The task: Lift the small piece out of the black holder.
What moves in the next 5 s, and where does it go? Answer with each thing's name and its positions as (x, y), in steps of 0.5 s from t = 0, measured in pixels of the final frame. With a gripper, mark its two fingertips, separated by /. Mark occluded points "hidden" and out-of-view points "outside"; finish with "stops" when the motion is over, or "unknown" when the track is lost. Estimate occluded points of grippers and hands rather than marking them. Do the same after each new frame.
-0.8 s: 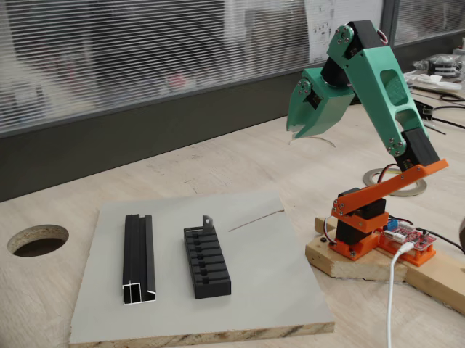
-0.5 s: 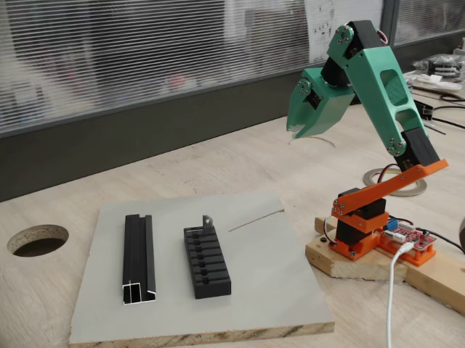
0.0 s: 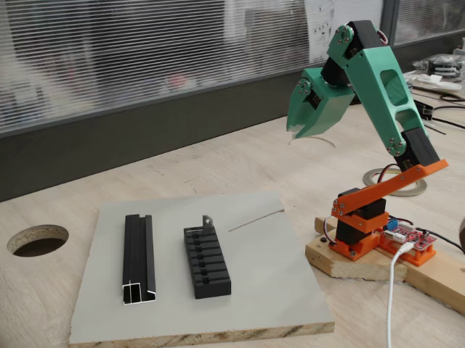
gripper: (316, 150)/(312, 144) (316, 150)/(312, 144) (316, 150)/(312, 144) (317, 149)/(313, 144) (299, 163)/(296, 159) (251, 201)/(250, 198) (252, 214)/(250, 211) (226, 217)/(225, 213) (233, 217)/(231, 213) stops

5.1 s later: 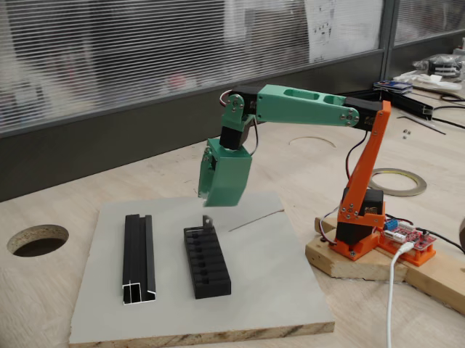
small metal L-bracket: (203, 228) (203, 228) (203, 228) (203, 228) (203, 228) (202, 228) (201, 229) (200, 224) (197, 196) (206, 140) (209, 133)
gripper: (228, 216)/(225, 206) (229, 218)/(225, 204) (229, 224)/(225, 211) (233, 233)/(229, 220) (233, 234)/(229, 220) (233, 234)/(229, 221) (233, 233)/(232, 230) (233, 232)/(233, 231) (225, 205)/(225, 204) (229, 155)/(229, 154) (231, 149)/(231, 148)

